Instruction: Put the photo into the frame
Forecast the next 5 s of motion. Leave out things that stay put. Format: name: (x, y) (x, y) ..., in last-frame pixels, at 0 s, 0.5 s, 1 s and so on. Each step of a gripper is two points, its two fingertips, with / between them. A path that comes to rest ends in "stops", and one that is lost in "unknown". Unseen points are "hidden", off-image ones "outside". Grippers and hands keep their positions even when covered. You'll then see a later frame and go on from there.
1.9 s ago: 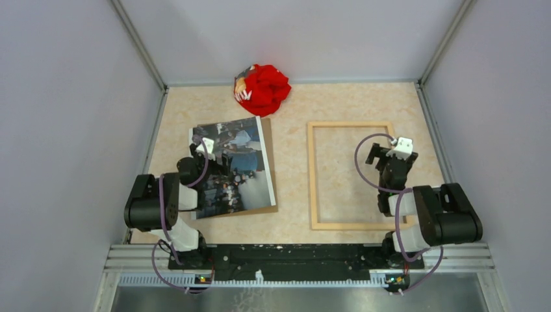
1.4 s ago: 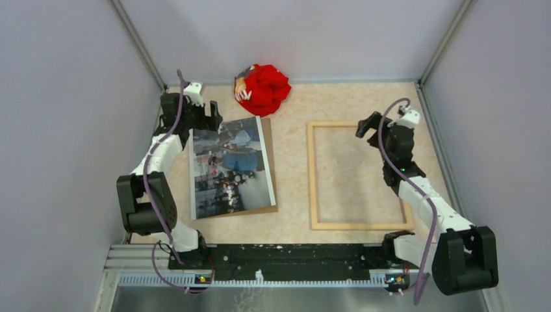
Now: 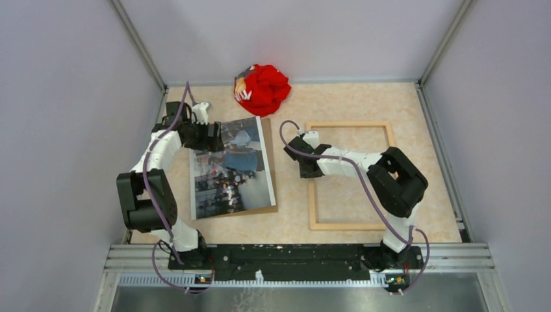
wooden picture frame: (355, 174) (354, 174) (322, 143) (283, 138) (276, 140) (279, 141) (286, 141) (289, 140) (295, 140) (304, 141) (312, 152)
robot's left gripper: (204, 146)/(223, 148) (205, 142)/(224, 146) (210, 143)/(228, 146) (220, 137)/(236, 143) (234, 130)/(250, 139) (244, 103)/(262, 112) (261, 90)/(280, 100) (263, 92)/(282, 103) (270, 95)/(288, 105) (265, 102)/(284, 113) (250, 121)/(267, 134)
robot's right gripper: (308, 173)/(314, 172) (308, 173)/(312, 173) (281, 138)/(284, 138) (252, 115)/(255, 116) (257, 114)/(259, 116) (275, 105)/(279, 113) (285, 100)/(294, 107) (296, 117)/(309, 122) (295, 118)/(307, 123) (319, 116)/(324, 117) (349, 152)/(354, 152)

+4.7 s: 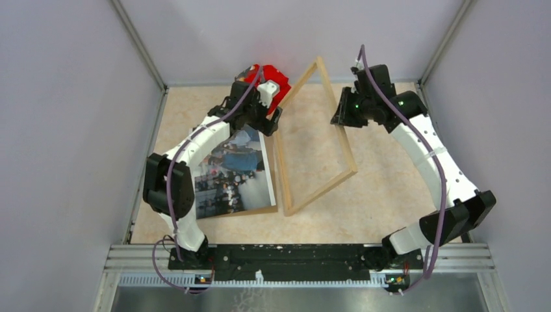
wooden picture frame: (308, 141) (316, 160) (321, 159) (328, 156) (337, 154) (337, 154) (342, 156) (346, 157) stops
robot's left gripper: (258, 115)/(276, 127) (246, 132)/(262, 146) (251, 142)/(265, 157) (255, 145)/(268, 160) (244, 133)/(259, 146) (209, 136)/(226, 144) (198, 135)/(217, 144) (193, 142)/(212, 151) (179, 143)/(199, 150) (152, 150)/(170, 153) (156, 157)/(170, 159)
robot's right gripper: (334, 122)/(339, 123) (359, 164)/(364, 164) (366, 167)/(370, 167) (372, 166)/(376, 165) (365, 149)/(386, 150) (293, 137)/(312, 138) (295, 147)/(304, 147) (300, 152)/(318, 152) (277, 101)/(302, 99) (258, 143)/(280, 141) (257, 156)/(277, 157)

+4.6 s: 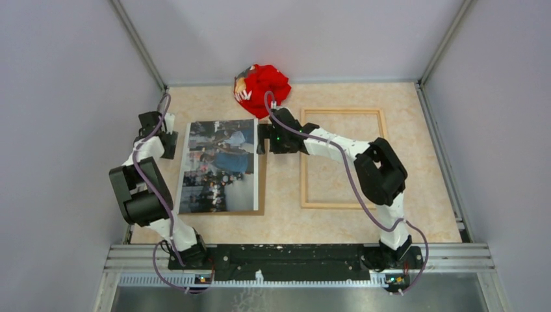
printed photo: (220, 165) (220, 165) (220, 165) (225, 166) (229, 167) stops
clear plastic sheet: (220, 165) (220, 165) (220, 165) (225, 166) (229, 167) stops
robot's left gripper: (150, 153)/(167, 156) (158, 156)/(173, 158) (168, 152)/(182, 154) (180, 151)/(194, 154) (180, 151)/(194, 154) (182, 149)/(196, 153) (183, 149)/(197, 153) (183, 149)/(197, 153) (182, 149)/(197, 153) (176, 147)/(192, 150) (183, 144)/(198, 147)
robot's right gripper: (258, 151)/(280, 150) (258, 161)/(278, 163) (255, 159)/(274, 163) (254, 156)/(272, 162) (258, 154)/(272, 161) (261, 152)/(273, 159) (259, 150)/(270, 155) (256, 135)/(273, 141) (263, 139)/(282, 143) (259, 139)/(277, 144) (258, 138)/(275, 144)

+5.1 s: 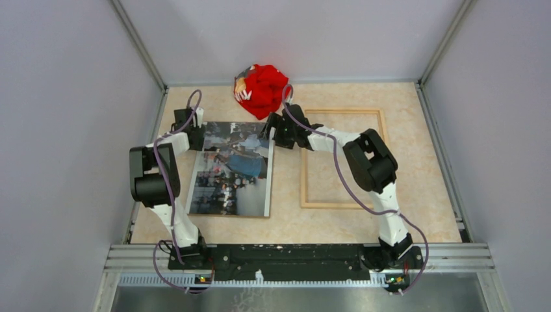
clear plastic sheet: (232, 167) (232, 167) (232, 167) (231, 165) (231, 165) (233, 166) (244, 146) (297, 137) (349, 142) (358, 146) (354, 147)
robot's left gripper: (183, 144)/(198, 147) (183, 144)/(198, 147) (183, 144)/(198, 147) (183, 144)/(198, 147) (183, 144)/(198, 147) (183, 144)/(198, 147) (185, 138)/(206, 143) (202, 124)/(221, 135) (264, 138)/(279, 149) (300, 149)/(313, 158) (292, 153)/(300, 160)
robot's right gripper: (258, 138)/(275, 145) (256, 147)/(275, 150) (255, 144)/(273, 147) (246, 133)/(260, 140) (246, 137)/(257, 144) (255, 152)/(255, 153) (267, 127)/(267, 127) (298, 95)/(298, 95) (381, 103)/(381, 103) (386, 111)/(386, 111) (383, 109)/(383, 109)

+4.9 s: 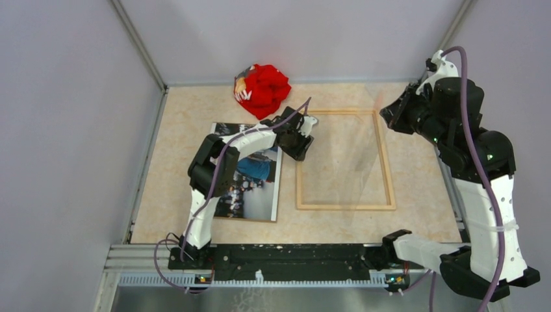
wooden picture frame: (343, 159) (325, 159) (316, 159) stops
printed photo: (240, 171) (234, 171) (227, 171) stops
brown backing board: (241, 172) (235, 172) (228, 172) stops
clear plastic sheet: (355, 147) (345, 146) (332, 145) (325, 149) (318, 152) (314, 156) stops
robot's left gripper: (294, 153)/(302, 159) (274, 153)/(283, 161) (261, 150)/(276, 163) (225, 119)/(244, 127) (221, 136)/(240, 143) (228, 149)/(245, 157) (236, 154)/(252, 166) stops
robot's right gripper: (384, 110)/(384, 110) (376, 110)/(376, 110) (361, 109)/(361, 109) (333, 95)/(333, 95) (321, 129)/(321, 129) (328, 140)/(328, 140) (328, 143)/(331, 145) (326, 164)/(334, 172) (329, 170)/(341, 182) (323, 180)/(336, 192) (320, 184)/(326, 192)

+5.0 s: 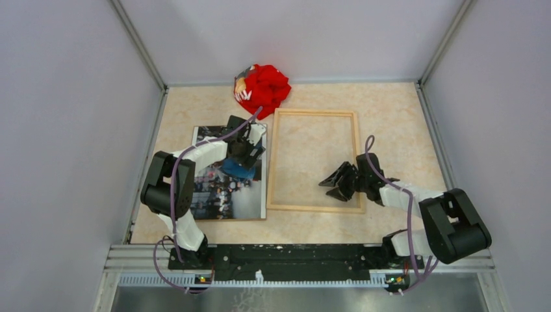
robot's left gripper: (236, 154)/(252, 166) (239, 155)/(254, 167) (239, 155)/(254, 167) (239, 154)/(256, 167) (239, 148)/(255, 161) (239, 148)/(255, 161) (239, 148)/(255, 161) (241, 150)/(257, 162) (254, 156)/(264, 163) (262, 163)/(267, 166) (263, 162)/(267, 165)
robot's right gripper: (320, 184)/(326, 192) (313, 160)/(320, 168) (313, 164)/(320, 170) (323, 149)/(323, 149) (332, 146)/(332, 146) (340, 148)/(340, 148) (344, 147)/(344, 147) (340, 136)/(340, 136) (335, 132)/(335, 132) (331, 126)/(331, 126) (328, 125)/(328, 125)

